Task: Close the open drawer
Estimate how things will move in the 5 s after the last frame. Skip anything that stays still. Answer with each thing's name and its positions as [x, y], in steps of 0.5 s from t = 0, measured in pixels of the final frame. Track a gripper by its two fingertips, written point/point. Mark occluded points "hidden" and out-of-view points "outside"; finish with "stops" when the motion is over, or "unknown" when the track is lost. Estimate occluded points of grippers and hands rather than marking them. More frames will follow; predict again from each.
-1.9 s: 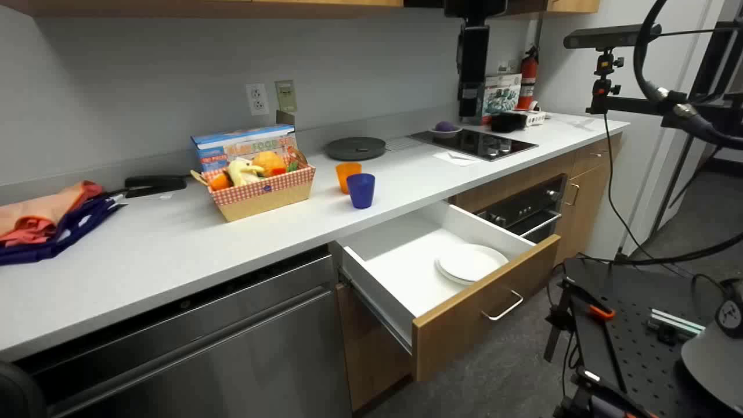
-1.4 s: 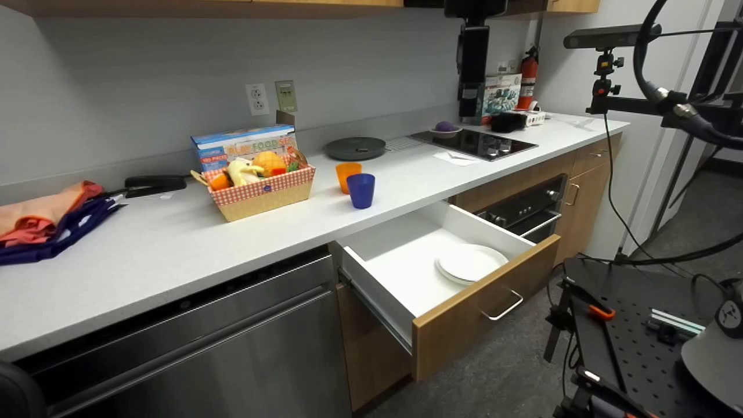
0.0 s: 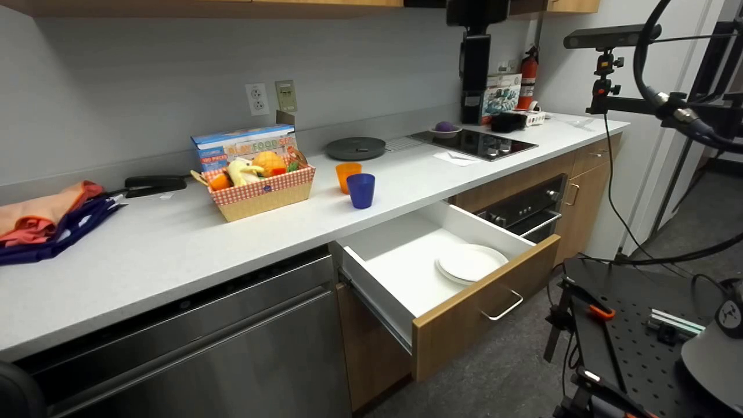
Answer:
wooden drawer with metal handle: [448, 282] [448, 282] [448, 282] [448, 282] [448, 282] [448, 282] [448, 282] [445, 280] [438, 275] [427, 266] [416, 257]
white plates: [472, 264] [472, 264] [472, 264] [472, 264] [472, 264] [472, 264] [472, 264] [468, 261] [459, 256] [443, 246] [426, 235]
gripper: [468, 105]/[469, 121] [493, 159]/[494, 181] [509, 219]/[509, 244] [516, 249]/[512, 274] [521, 272]/[514, 298] [522, 273]/[514, 298] [528, 281]/[514, 304] [512, 291]/[494, 313] [491, 282]/[468, 301] [477, 260]/[451, 275] [462, 240]/[436, 251]

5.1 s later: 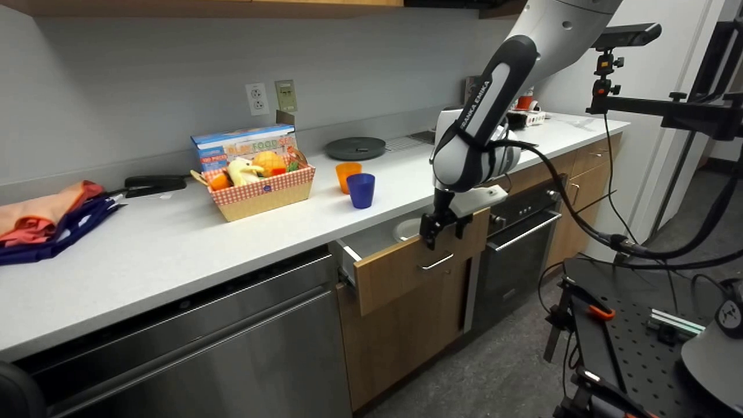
wooden drawer with metal handle: [413, 254] [408, 249] [405, 246] stops
gripper: [457, 237]/[432, 247] [440, 229]/[416, 239] [431, 224]/[406, 233] [425, 221]/[401, 230] [421, 227]/[397, 238] [417, 228]/[395, 240] [416, 227]/[394, 241] [416, 224]/[394, 239] [427, 232]/[404, 249] [438, 219]/[414, 238] [446, 214]/[421, 233]

